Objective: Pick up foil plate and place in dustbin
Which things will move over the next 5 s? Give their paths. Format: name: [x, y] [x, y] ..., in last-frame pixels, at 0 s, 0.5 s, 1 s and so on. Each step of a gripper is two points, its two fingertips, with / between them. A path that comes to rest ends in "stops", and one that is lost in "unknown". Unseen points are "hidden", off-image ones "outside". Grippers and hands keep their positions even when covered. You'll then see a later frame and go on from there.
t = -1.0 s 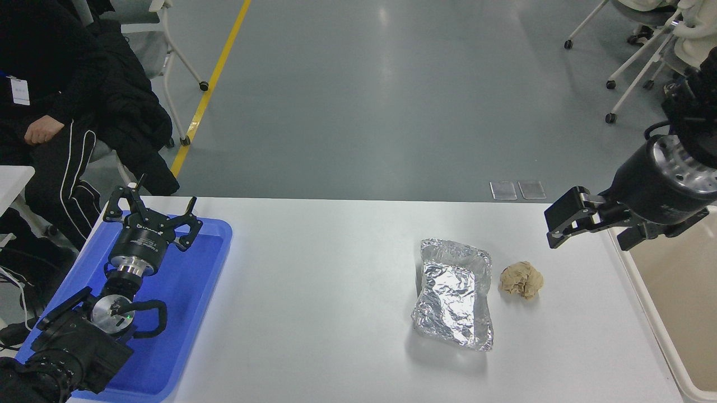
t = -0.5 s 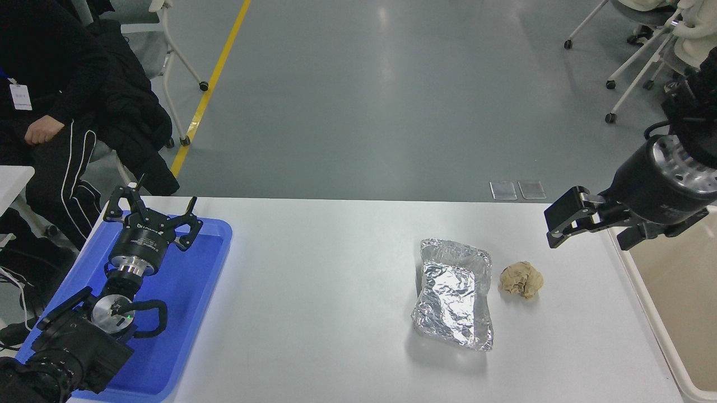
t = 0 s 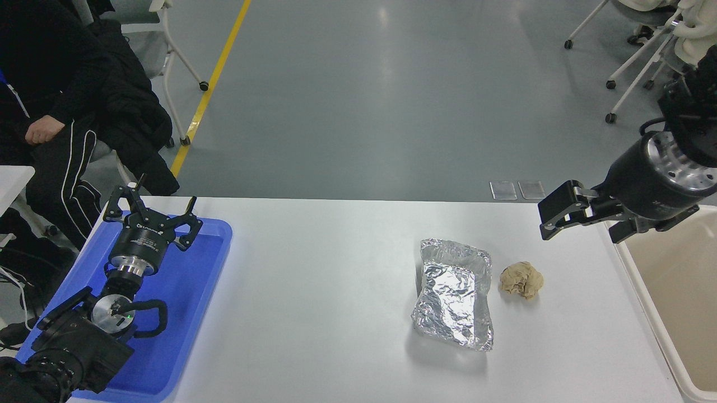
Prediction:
silver foil tray: [453, 293] [453, 293] [453, 293] [453, 293] [453, 293] [452, 293] [449, 291] [447, 295] [464, 285] [512, 242] [551, 213]
robot's right gripper: [546, 226]/[611, 231] [523, 215]/[585, 215] [488, 244]/[543, 244] [470, 274]/[518, 277] [454, 299]/[498, 304] [479, 310]/[479, 310] [477, 303]/[477, 303] [476, 300]/[476, 300] [494, 294]/[494, 294] [552, 242]/[552, 242] [599, 206]/[599, 206]

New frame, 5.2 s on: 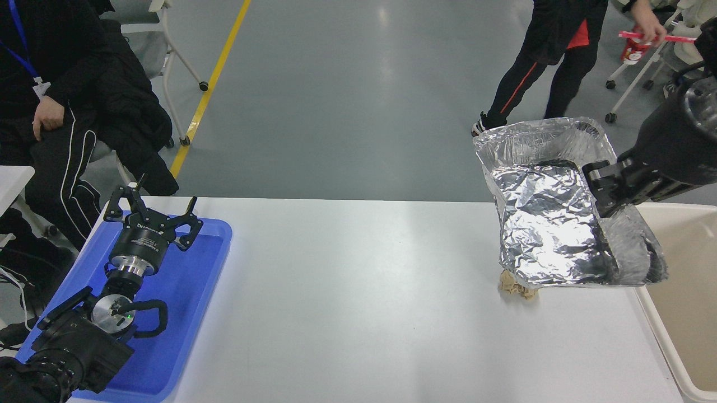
silver foil tray: [563, 207] [597, 195] [641, 218] [686, 263] [697, 283] [695, 290] hidden hidden hidden hidden hidden
robot's right gripper: [606, 207]/[606, 207] [641, 202]/[641, 202] [678, 234]/[678, 234] outside outside outside [715, 294]/outside [662, 256]/[712, 284] [588, 216]/[642, 228] [548, 204]/[608, 204] [556, 196]/[623, 187]

